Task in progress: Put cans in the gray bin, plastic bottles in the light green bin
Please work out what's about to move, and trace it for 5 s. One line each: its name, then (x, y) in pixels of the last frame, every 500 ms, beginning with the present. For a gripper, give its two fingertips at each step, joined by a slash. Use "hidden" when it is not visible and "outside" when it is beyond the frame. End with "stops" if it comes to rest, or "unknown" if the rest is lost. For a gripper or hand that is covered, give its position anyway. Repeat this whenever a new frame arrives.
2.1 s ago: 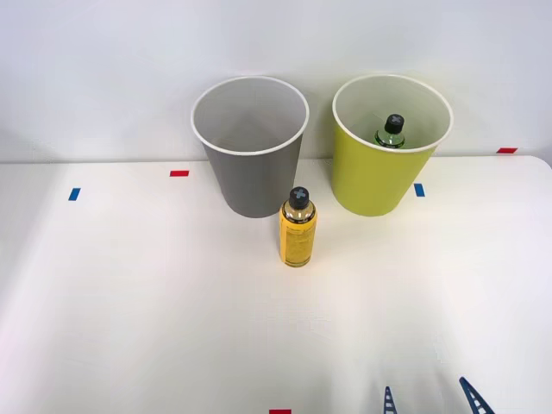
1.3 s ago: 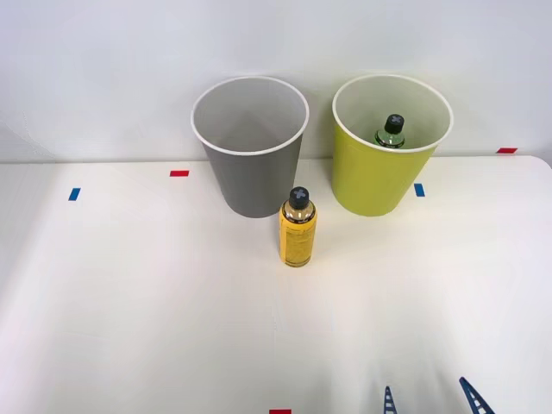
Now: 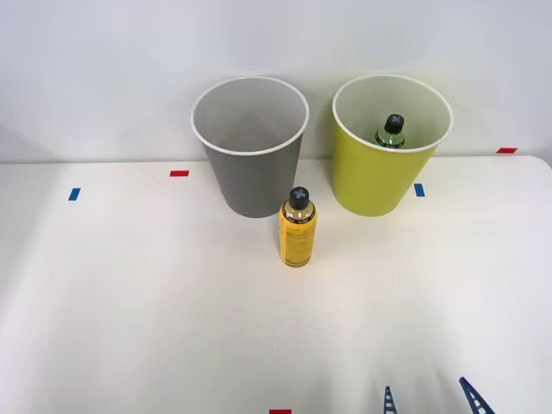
robot's right gripper: (391, 391)/(460, 383) (391, 391)/(460, 383) (387, 396)/(454, 387) (372, 385)/(436, 364) (336, 348)/(395, 322) (311, 310)/(366, 284) (291, 273)/(345, 250) (277, 245)/(329, 226) (267, 224)/(317, 206) (266, 215)/(317, 198) (282, 208)/(297, 203)

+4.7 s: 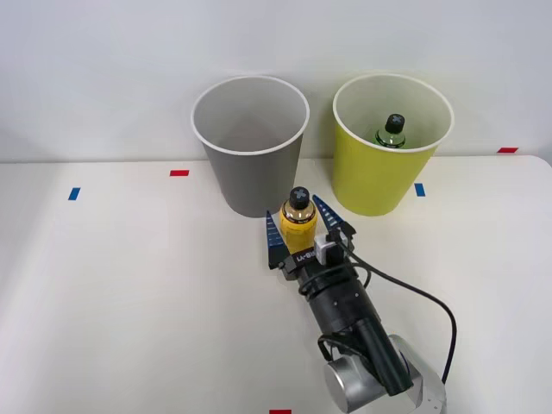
yellow-labeled plastic bottle: (298, 229) (300, 226) (307, 221) (326, 199) (352, 155) (377, 95) (402, 35) (414, 17) (413, 16) (397, 24) (371, 150)
green plastic bottle: (384, 158) (384, 158) (384, 158) (384, 158) (384, 158) (384, 158) (384, 158) (384, 158) (384, 158) (384, 158) (392, 167)
robot's right gripper: (272, 213)/(311, 200) (284, 207)/(294, 203) (296, 205)/(306, 201) (308, 178)/(319, 174) (339, 129)/(352, 127) (367, 59)/(381, 58) outside outside outside (383, 0)/outside (363, 1)/outside

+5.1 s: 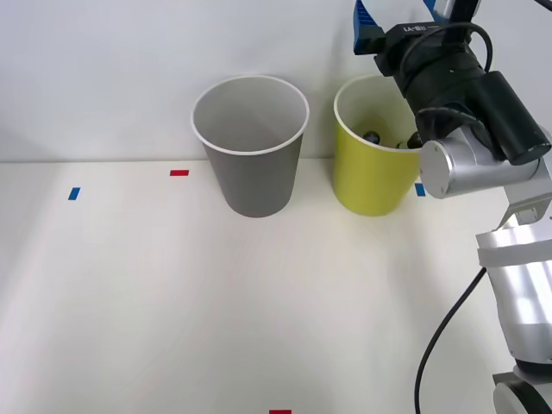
robot's right gripper: (365, 1)/outside (391, 37)/(464, 28) (427, 102)/(505, 95) (443, 187)/(518, 187) (430, 233)/(501, 238) (421, 259)/(490, 264) (406, 267)/(471, 270) (389, 294)/(457, 286) (382, 335)/(451, 324) (383, 362)/(454, 351) (390, 365)/(461, 353)

